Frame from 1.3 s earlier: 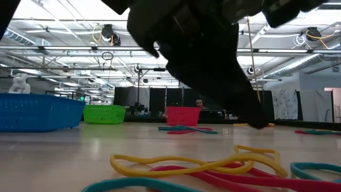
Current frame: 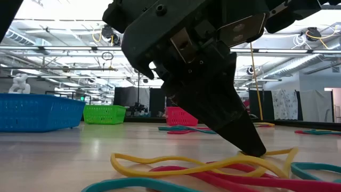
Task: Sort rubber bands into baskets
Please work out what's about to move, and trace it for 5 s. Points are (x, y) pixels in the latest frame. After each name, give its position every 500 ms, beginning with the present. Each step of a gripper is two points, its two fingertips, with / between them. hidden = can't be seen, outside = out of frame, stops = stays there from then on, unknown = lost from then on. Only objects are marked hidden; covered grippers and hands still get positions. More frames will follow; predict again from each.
yellow rubber band: (204, 163) (181, 125) (158, 87) (135, 49) (118, 78) (108, 95) hidden hidden hidden hidden hidden
robot's left gripper: (246, 166)/(246, 167) (216, 59)/(216, 59) (163, 11)/(163, 11) (136, 33)/(135, 33) (113, 68)/(113, 68) (107, 83)/(107, 83) (109, 83)/(110, 84) (112, 80)/(115, 80) (140, 47)/(141, 43) (156, 23)/(155, 14) (150, 8)/outside
robot's right gripper: outside/(294, 6) outside/(294, 7) outside/(294, 7) (268, 20)/(257, 24) (267, 24)/(257, 27) (267, 24)/(257, 28) (261, 27)/(252, 31) (261, 28)/(252, 31) (237, 41)/(233, 41) (244, 75)/(244, 75) (242, 113)/(244, 113)

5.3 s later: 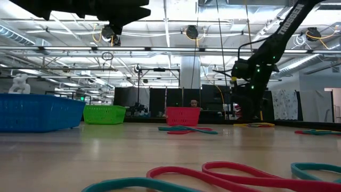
yellow rubber band: (250, 125) (249, 125) (247, 125) (236, 108) (226, 79) (217, 70) (209, 68) (204, 66) (201, 66) (194, 65) (168, 59)
robot's left gripper: (150, 12)/(147, 2) (149, 20)/(148, 12) (149, 21)/(147, 13) (150, 29)/(150, 22) (162, 44)/(163, 36) (182, 53)/(182, 43) (186, 47)/(186, 36) (187, 48)/(186, 38) (186, 45)/(186, 45) (186, 42)/(186, 42) (165, 38)/(166, 38)
robot's right gripper: (242, 124)/(245, 123) (240, 124)/(244, 124) (244, 129)/(245, 129) (236, 100)/(236, 100) (223, 62)/(223, 62) (212, 42)/(212, 42) (204, 48)/(204, 48) (200, 49)/(200, 49) (199, 48)/(199, 48) (199, 45)/(198, 48) (210, 48)/(208, 56)

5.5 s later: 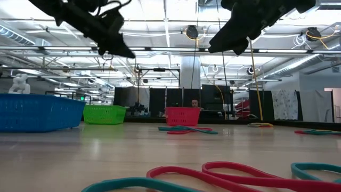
yellow rubber band: (136, 78) (118, 95) (113, 99) (111, 100) (110, 101) hidden hidden hidden hidden hidden hidden
robot's left gripper: (133, 59)/(133, 58) (112, 78)/(112, 78) (100, 82)/(100, 82) (105, 85)/(105, 85) (112, 86)/(113, 86) (111, 82)/(115, 82) (143, 42)/(143, 35) (162, 30)/(158, 24) (166, 33)/(161, 28) stops
robot's right gripper: (210, 45)/(209, 51) (210, 45)/(209, 51) (210, 45)/(209, 51) (210, 45)/(209, 51) (210, 45)/(209, 51) (214, 41)/(211, 48) (286, 50)/(280, 62) outside outside outside outside

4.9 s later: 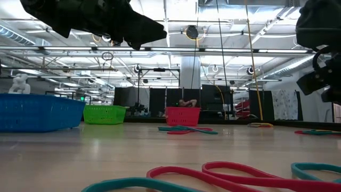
yellow rubber band: (329, 131) (331, 124) (334, 124) (322, 136) (322, 136) (322, 136) (322, 136) (323, 136) (326, 129) (322, 96) (310, 63)
red rubber band: (318, 132) (319, 129) (323, 122) (320, 135) (320, 135) (320, 135) (320, 135) (321, 135) (323, 134) (316, 126) (315, 132)
teal rubber band: (323, 132) (321, 128) (319, 129) (312, 133) stops
robot's left gripper: (165, 34)/(161, 28) (165, 34)/(161, 29) (164, 38)/(160, 33) (164, 37)/(160, 32) (164, 38)/(160, 33) (164, 38)/(160, 34) (163, 41)/(159, 36) (163, 41)/(159, 36) (164, 39)/(159, 34) (174, 28)/(169, 22) (224, 38)/(221, 30)
robot's right gripper: outside outside outside outside/(339, 94) outside outside/(329, 125) outside/(333, 130) outside outside outside (299, 28)/(299, 28)

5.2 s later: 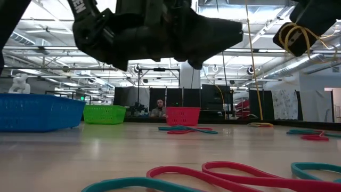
yellow rubber band: (305, 49) (292, 47) (285, 43) (276, 35) (271, 35) (268, 37) (268, 43) (221, 56) (184, 71) (150, 87) (115, 102)
robot's left gripper: (242, 34)/(240, 25) (254, 15)/(253, 2) (253, 22)/(254, 11) (262, 18)/(265, 7) (260, 20)/(264, 11) (260, 29)/(260, 28) (259, 29)/(259, 29) (222, 51)/(222, 51) (138, 62)/(138, 62) (111, 86)/(111, 86) (106, 93)/(107, 94)
robot's right gripper: (299, 28)/(299, 28) (298, 28)/(298, 28) (289, 22)/(289, 22) (277, 4)/(277, 4) (263, 11)/(263, 11) (264, 11)/(264, 12) (278, 22)/(266, 35) (283, 50)/(272, 59) (266, 55)/(259, 60) (269, 57)/(261, 62) (269, 58)/(261, 63)

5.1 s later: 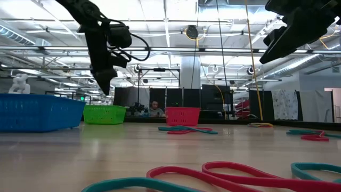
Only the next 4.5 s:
robot's left gripper: (107, 93)/(108, 94) (107, 92)/(108, 95) (127, 77)/(129, 73) (173, 21)/(171, 12) (184, 20)/(181, 11) (183, 20)/(181, 11) (183, 21)/(181, 12) stops
robot's right gripper: (269, 57)/(261, 63) (269, 57)/(261, 63) (266, 53)/(259, 59) (282, 29)/(271, 44) outside outside outside outside outside outside

